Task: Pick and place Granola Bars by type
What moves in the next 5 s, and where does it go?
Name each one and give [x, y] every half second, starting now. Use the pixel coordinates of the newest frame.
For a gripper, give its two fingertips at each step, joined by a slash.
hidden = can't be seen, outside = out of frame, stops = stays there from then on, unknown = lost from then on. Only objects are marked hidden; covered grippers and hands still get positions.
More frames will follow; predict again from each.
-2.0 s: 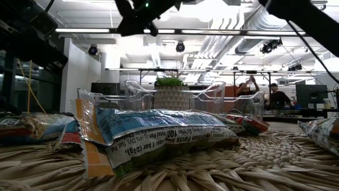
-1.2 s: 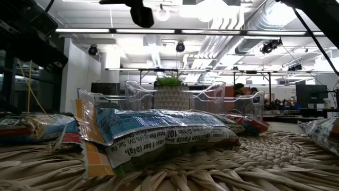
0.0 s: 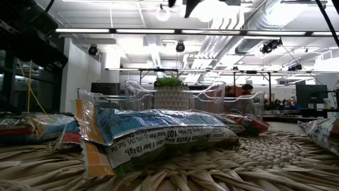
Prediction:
red granola bar: [245, 124] [245, 124] [244, 124] [244, 124] [244, 124] [242, 124] [239, 116] [217, 82] [178, 41] [163, 36] [170, 47]
robot's right gripper: [173, 9]/[185, 16] [204, 78]/[222, 80] [212, 116]/[234, 113] [217, 139]/[237, 134] [217, 143]/[233, 140] [220, 143]/[231, 141] [223, 132]/[230, 131] [207, 92]/[214, 94] [164, 37]/[170, 41] [157, 44]/[161, 47] [169, 58]/[170, 58]

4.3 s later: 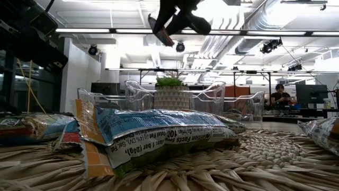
red granola bar: [160, 32] [167, 42] [174, 53] [180, 62] [176, 82] [175, 99] [175, 112] [175, 116] hidden hidden hidden
blue, green and orange granola bar: [154, 138] [154, 138] [154, 138] [154, 138] [154, 138] [154, 138] [154, 138] [154, 138] [153, 138] [150, 139] [147, 140]
robot's right gripper: [153, 35]/[158, 39] [167, 55]/[169, 56] [173, 61]/[174, 61] [178, 68]/[179, 69] [176, 88]/[177, 88] [169, 107]/[171, 107] [164, 116]/[166, 117] [163, 119]/[165, 119] [165, 119]/[167, 119] [164, 113]/[168, 114] [161, 78]/[166, 82]

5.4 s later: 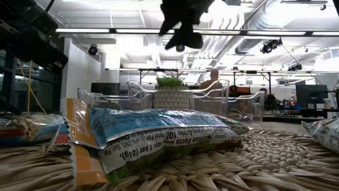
robot's right gripper: [158, 37]/[164, 48] outside outside outside outside outside outside outside [320, 8]/outside [319, 73]/outside [310, 109]/outside

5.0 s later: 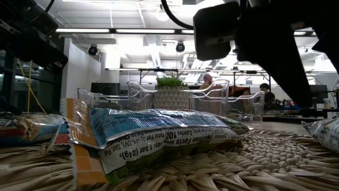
white and orange granola bar: [327, 134] [327, 134] [327, 134] [327, 134] [324, 135] [320, 136] [312, 127] [275, 88] [185, 29] [111, 6] [122, 21]
blue, green and orange granola bar: [147, 140] [147, 140] [147, 140] [147, 140] [147, 140] [146, 140] [133, 140] [123, 141] stops
robot's right gripper: [310, 109]/outside [312, 118]/outside [331, 118]/outside [314, 153]/outside [305, 159]/outside [308, 159]/outside [310, 156]/[331, 157] [276, 126]/[293, 127] [160, 55]/[171, 60] [104, 10]/[110, 15] [116, 21]/[119, 23]

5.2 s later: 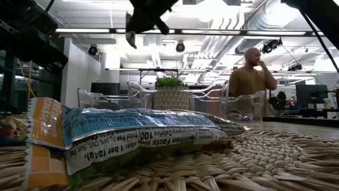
white and orange granola bar: [130, 30] [125, 42] [124, 72] [130, 98] hidden hidden hidden hidden hidden hidden hidden
robot's right gripper: [126, 31]/[128, 33] [121, 40]/[123, 41] [121, 76]/[123, 77] [127, 84]/[128, 85] [126, 83]/[129, 85] [120, 64]/[125, 67] [113, 0]/[118, 9] outside outside outside outside

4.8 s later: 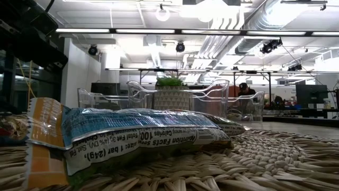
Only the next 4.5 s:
blue, green and orange granola bar: [123, 141] [123, 141] [123, 141] [123, 141] [123, 141] [123, 141] [123, 141] [123, 141] [123, 141] [125, 129]
robot's right gripper: outside outside outside outside/[190, 6] [195, 34]/[186, 49] [202, 93]/[189, 94] [208, 105]/[196, 101] [206, 105]/[195, 101] [208, 107]/[196, 104] [204, 125]/[194, 118]

